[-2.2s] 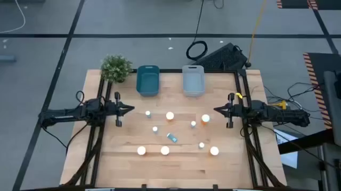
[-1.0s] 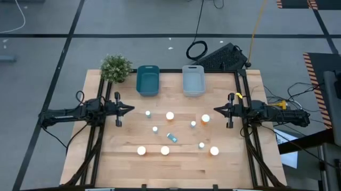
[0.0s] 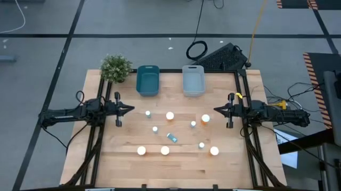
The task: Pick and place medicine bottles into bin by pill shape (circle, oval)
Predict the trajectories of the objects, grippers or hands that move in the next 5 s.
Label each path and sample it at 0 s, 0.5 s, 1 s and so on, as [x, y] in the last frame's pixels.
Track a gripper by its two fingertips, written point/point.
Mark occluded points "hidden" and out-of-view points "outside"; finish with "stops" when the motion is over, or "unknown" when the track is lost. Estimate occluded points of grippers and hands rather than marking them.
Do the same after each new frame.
robot's left gripper: [135, 108]/[135, 108] [135, 108]/[135, 108] [134, 107]/[134, 107] [133, 106]/[133, 107] [128, 95]/[128, 96] [138, 97]/[138, 98] [142, 98]/[142, 99] [142, 98]/[142, 99] [150, 104]/[150, 105] [151, 115]/[151, 119] [147, 109]/[146, 116]
robot's right gripper: [213, 110]/[213, 110] [213, 110]/[213, 110] [213, 110]/[213, 110] [213, 110]/[213, 110] [213, 110]/[213, 110] [213, 110]/[213, 110] [221, 101]/[221, 101] [214, 93]/[214, 93] [199, 100]/[199, 100] [199, 103]/[199, 103] [198, 104]/[198, 104]

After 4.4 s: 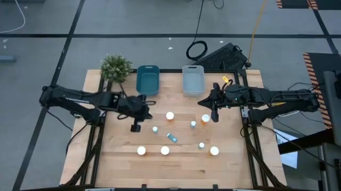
robot's left gripper: [152, 116]/[152, 118] [147, 109]/[147, 116] [148, 107]/[148, 115] [146, 109]/[146, 116] [146, 111]/[147, 119] [145, 112]/[146, 119] [146, 112]/[147, 119] [149, 112]/[150, 119] stops
robot's right gripper: [199, 103]/[199, 103] [198, 103]/[198, 103] [197, 104]/[197, 104] [197, 104]/[197, 104] [197, 104]/[197, 104] [194, 103]/[194, 103] [194, 103]/[194, 103] [194, 103]/[194, 103] [194, 103]/[194, 103] [194, 103]/[194, 103] [192, 100]/[192, 100]

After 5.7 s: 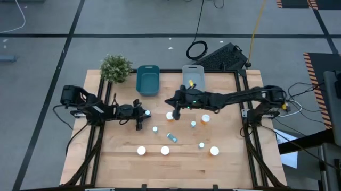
small blue bottle with white cap: [148, 114] [149, 112] [153, 112] [154, 112] [154, 112] [154, 112] [159, 105] [166, 94] [180, 74] [189, 72] hidden
robot's right gripper: [165, 101]/[165, 101] [153, 111]/[154, 107] [152, 115]/[153, 107] [152, 113]/[153, 106] [153, 113]/[153, 109] [153, 113]/[153, 109] [156, 112]/[156, 107] [165, 94]/[166, 90] [181, 73]/[183, 70] [189, 72]/[191, 70] [193, 72]/[196, 70]

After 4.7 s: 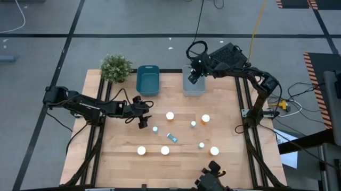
robot's left gripper: [150, 107]/[152, 115] [150, 107]/[152, 115] [150, 107]/[152, 115] [150, 109]/[152, 117] [146, 115]/[148, 123] [143, 119]/[144, 128] [141, 118]/[143, 127] [144, 122]/[144, 130] stops
robot's right gripper: [191, 72]/[193, 69] [194, 73]/[196, 70] [194, 72]/[198, 67] [195, 74]/[199, 68] [189, 99]/[191, 92] [177, 116]/[179, 108] [160, 123]/[161, 115] [154, 131]/[154, 122] [154, 132]/[154, 124] stops

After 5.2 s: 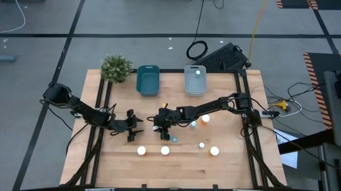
small blue bottle with white cap: [156, 129] [158, 123] [168, 103] [180, 83] [188, 70] [190, 75] [191, 77] stops
robot's right gripper: [154, 130]/[154, 126] [156, 124]/[156, 120] [165, 99]/[166, 94] [179, 75]/[181, 71] [186, 71]/[189, 68] [188, 74]/[190, 72] [189, 77]/[191, 75] [188, 77]/[192, 73] [191, 76]/[195, 72] [196, 89]/[200, 83] [196, 104]/[199, 98]

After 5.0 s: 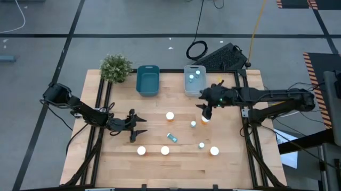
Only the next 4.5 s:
robot's right gripper: [197, 105]/[199, 99] [196, 118]/[197, 110] [194, 123]/[195, 116] [192, 125]/[193, 118] [193, 125]/[194, 118] [192, 125]/[193, 118] [192, 126]/[193, 119] stops

